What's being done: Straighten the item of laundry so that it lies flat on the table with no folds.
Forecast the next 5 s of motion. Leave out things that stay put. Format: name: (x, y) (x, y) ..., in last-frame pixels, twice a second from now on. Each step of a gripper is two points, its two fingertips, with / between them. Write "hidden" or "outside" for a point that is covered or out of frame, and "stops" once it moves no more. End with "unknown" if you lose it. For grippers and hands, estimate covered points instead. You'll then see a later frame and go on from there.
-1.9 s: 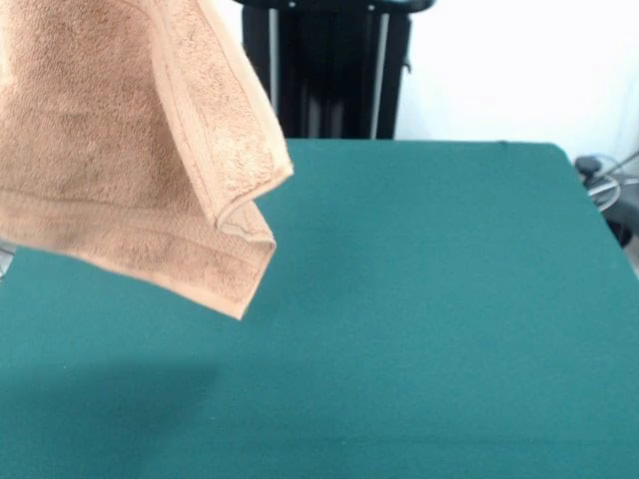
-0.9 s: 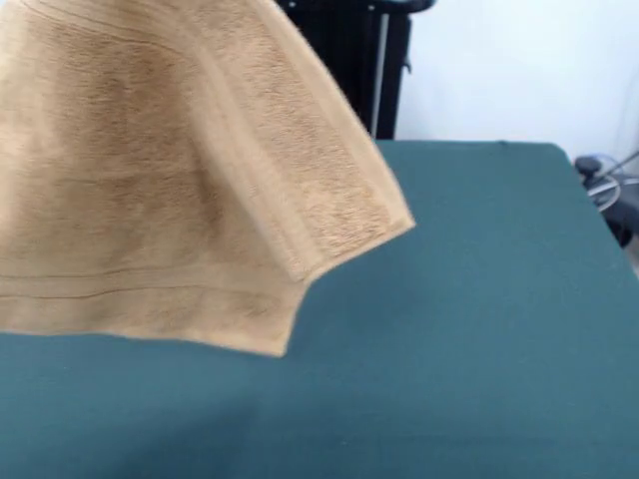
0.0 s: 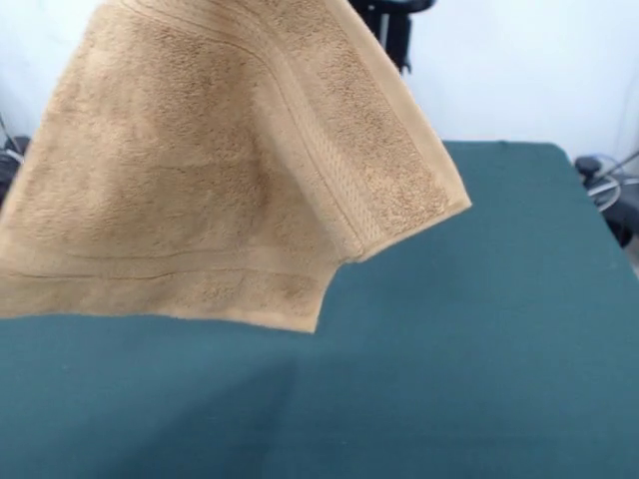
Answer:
orange towel: (220, 156) (251, 143) (291, 154) (304, 168) (289, 139) (302, 118) (305, 110) (306, 108) (275, 125) (250, 175) (288, 179)

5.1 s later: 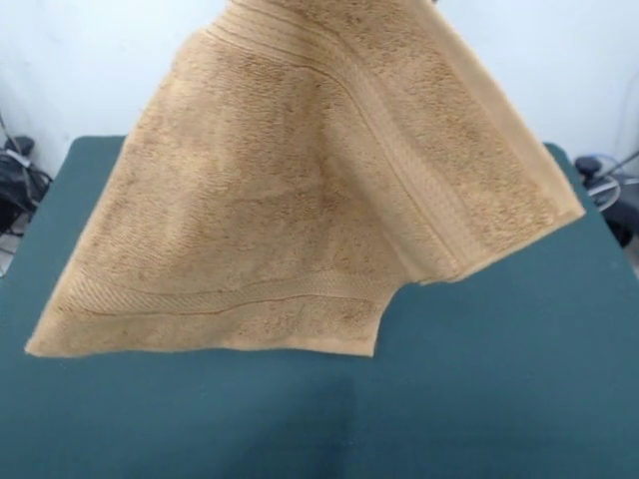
orange towel: (296, 180) (309, 196) (290, 203) (291, 213) (302, 227) (283, 226) (262, 226) (252, 228) (256, 267) stops
red robot gripper with black fingers: outside outside (270, 43)/(290, 43) (283, 63)/(303, 63) (288, 94)/(307, 94) (241, 99)/(261, 99) (217, 94)/(237, 93) (208, 85)/(228, 83) (200, 74)/(258, 70) (191, 60)/(248, 56) (215, 49)/(274, 43)

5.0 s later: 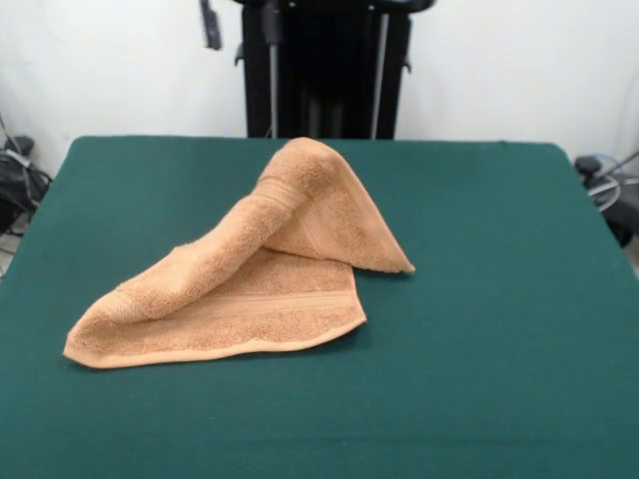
red robot gripper with black fingers: (215, 49)/(274, 43) (333, 87)/(392, 75) (336, 151)/(397, 139) (293, 186)/(353, 176) (269, 193)/(328, 188) (271, 181)/(334, 181) (238, 167)/(307, 171) (179, 190)/(253, 197) (167, 232)/(246, 239) (211, 249)/(287, 252) (228, 257)/(298, 259)

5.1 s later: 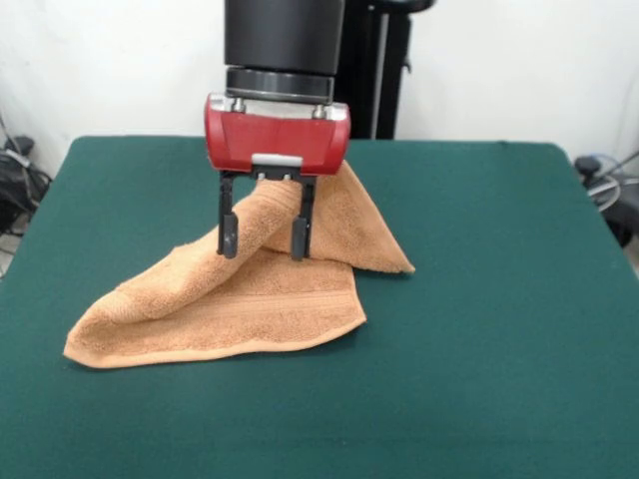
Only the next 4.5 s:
red robot gripper with black fingers: (229, 257)/(299, 259) (221, 274)/(286, 277) (243, 300)/(305, 301) (281, 321)/(340, 320) (275, 331)/(333, 331) (249, 322)/(307, 322) (248, 309)/(305, 309) (266, 298)/(320, 295) (282, 300)/(333, 296) (298, 309)/(346, 305)

